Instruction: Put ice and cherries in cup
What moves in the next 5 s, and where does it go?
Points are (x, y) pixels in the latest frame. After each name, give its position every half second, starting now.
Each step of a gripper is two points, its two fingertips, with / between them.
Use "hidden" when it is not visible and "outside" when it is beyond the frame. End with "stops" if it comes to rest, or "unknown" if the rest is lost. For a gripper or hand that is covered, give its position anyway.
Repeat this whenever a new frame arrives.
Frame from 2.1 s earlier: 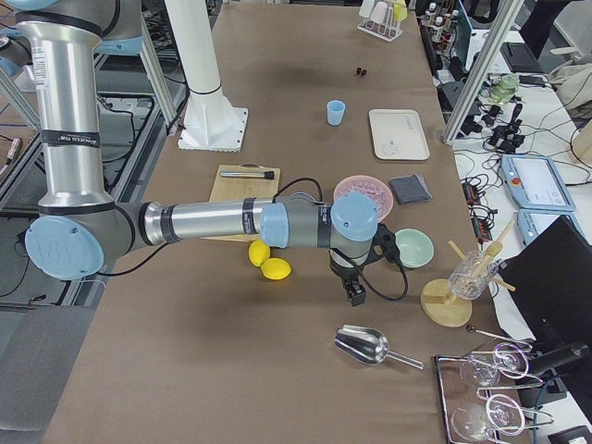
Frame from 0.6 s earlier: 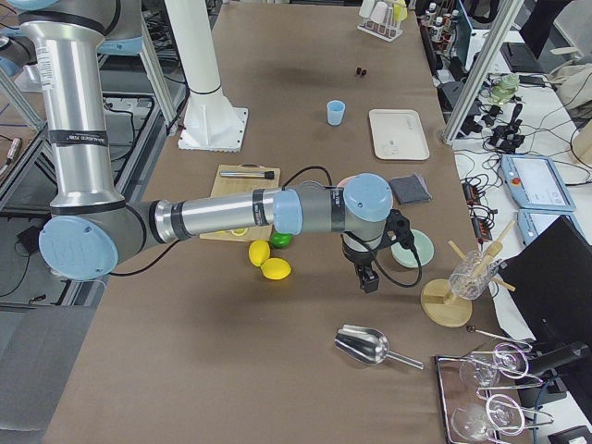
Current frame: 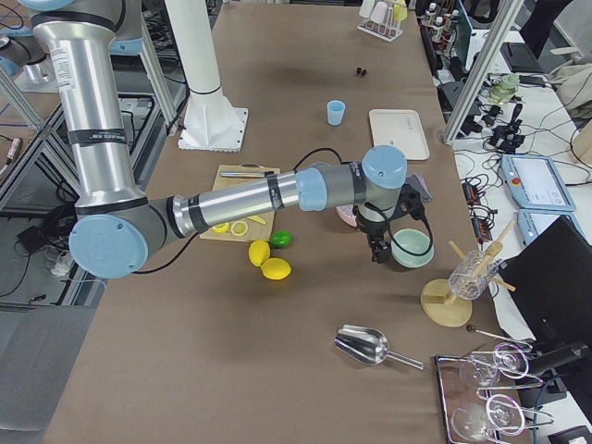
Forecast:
clear ice cube: hidden hidden (362, 202) (362, 202) (362, 202) (362, 202) (362, 202) (362, 202) (361, 202) (360, 197) (357, 164)
robot's right gripper: (361, 231)/(375, 259) (364, 186)/(377, 207) (361, 182)/(373, 199) (356, 185)/(367, 202) (355, 187)/(366, 203) (353, 187)/(364, 203) (352, 187)/(363, 203) (353, 191)/(360, 202) (353, 193)/(359, 202) (355, 196)/(358, 201) (361, 189)/(364, 193)

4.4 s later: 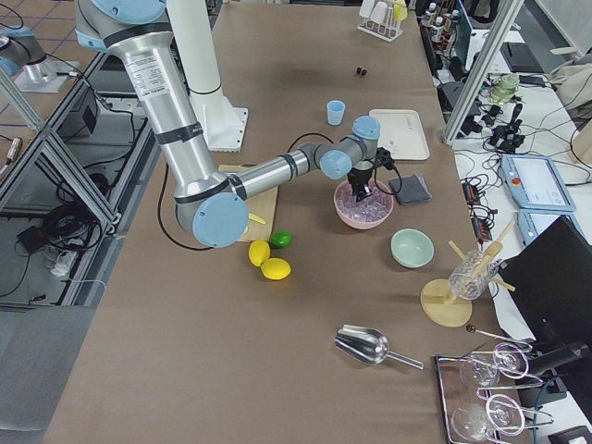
clear ice cube: (361, 202) (357, 169) (354, 137) (351, 104) (345, 103) (338, 104) hidden hidden hidden hidden hidden
robot's left gripper: outside outside outside outside (371, 0)/(366, 7) stops
robot's right gripper: (354, 195)/(358, 201) (360, 191)/(363, 195) (366, 157)/(369, 161) (351, 104)/(353, 108) (340, 95)/(341, 99) (336, 99)/(338, 103) (335, 92)/(341, 105) (356, 117)/(366, 133) (360, 165)/(375, 181) (365, 181)/(382, 195) (366, 192)/(384, 204)

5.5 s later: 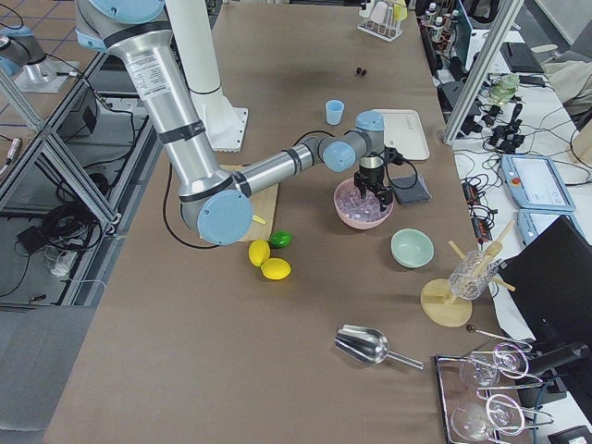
clear ice cube: (367, 208) (367, 208) (367, 208) (367, 208) (368, 197) (369, 185) (368, 171) (357, 148) (345, 124) (336, 104) hidden
robot's right gripper: (364, 199)/(382, 210) (358, 202)/(376, 213) (358, 202)/(376, 214) (361, 204)/(374, 212) (365, 207)/(370, 211) (367, 203)/(373, 206) (364, 157)/(369, 161) (342, 109)/(345, 113) (336, 98)/(339, 102) (336, 97)/(340, 103) (353, 99)/(358, 112)

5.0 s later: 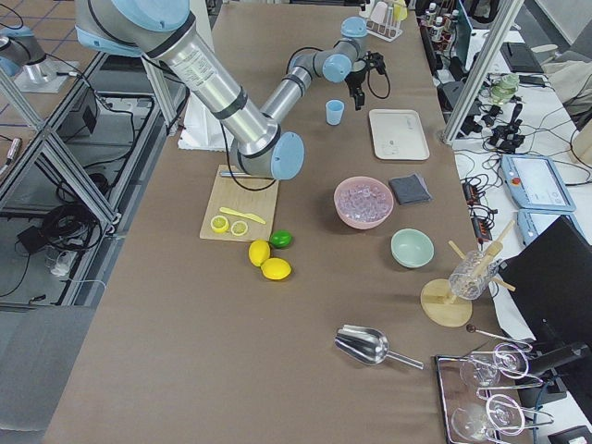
robot's right gripper: (352, 98)/(358, 110) (358, 154)/(369, 167) (358, 183)/(370, 194) (366, 197)/(378, 207) (368, 202)/(380, 213) (371, 203)/(382, 213) (371, 206)/(382, 215) (367, 207)/(379, 217) (367, 210)/(376, 217) (369, 211)/(374, 215) (369, 205)/(375, 210)

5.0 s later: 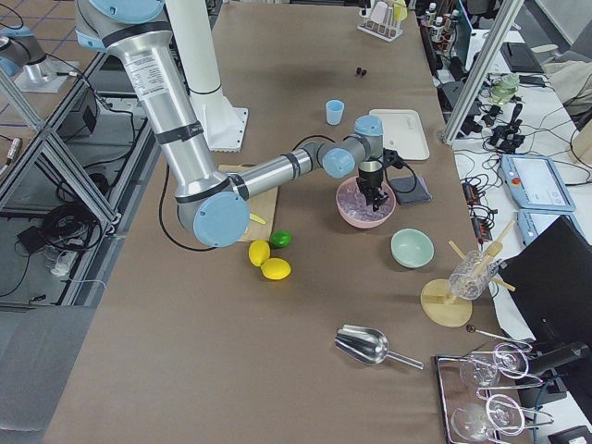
clear ice cube: (371, 208) (356, 165) (341, 122) (330, 89) hidden hidden hidden hidden hidden hidden hidden
robot's left gripper: (369, 8)/(363, 15) (368, 8)/(364, 15) (368, 9)/(364, 16) (370, 11)/(365, 18) (369, 13)/(364, 20) (369, 14)/(364, 21) (369, 15)/(364, 23) (371, 32)/(367, 39) (371, 49)/(366, 58) (370, 58)/(365, 68) (367, 63)/(362, 73)
robot's right gripper: (369, 206)/(375, 210) (367, 167)/(372, 172) (342, 106)/(345, 110) (332, 86)/(334, 91) (338, 93)/(341, 97) (339, 97)/(342, 102) (338, 93)/(343, 103) (353, 114)/(362, 127) (361, 165)/(375, 182) (361, 187)/(377, 207) (352, 212)/(371, 234)

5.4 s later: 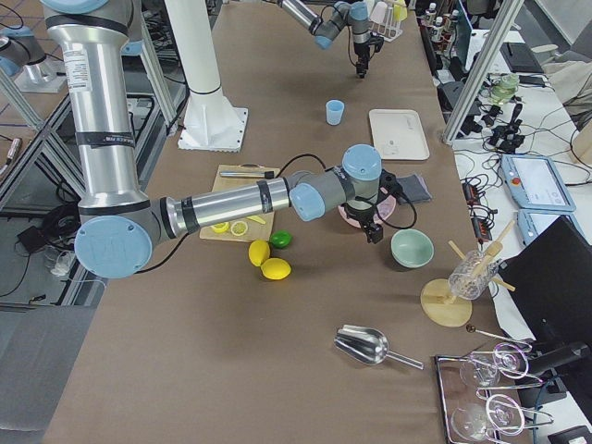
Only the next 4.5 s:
pair of dark cherries: (361, 71) (364, 74) (367, 76) (363, 82) (352, 91) (345, 96) (340, 100) (338, 102) stops
robot's left gripper: (365, 68)/(360, 78) (363, 73)/(362, 77) (366, 72)/(366, 74) (369, 71)/(369, 72) (354, 82)/(354, 83) (345, 92)/(346, 93) (342, 94)/(342, 95) (336, 98)/(336, 101) (339, 89)/(340, 95) (354, 59)/(354, 64)
robot's right gripper: (351, 218)/(370, 240) (351, 218)/(371, 239) (352, 218)/(371, 239) (352, 218)/(371, 239) (353, 221)/(372, 243) (352, 228)/(371, 251) stops

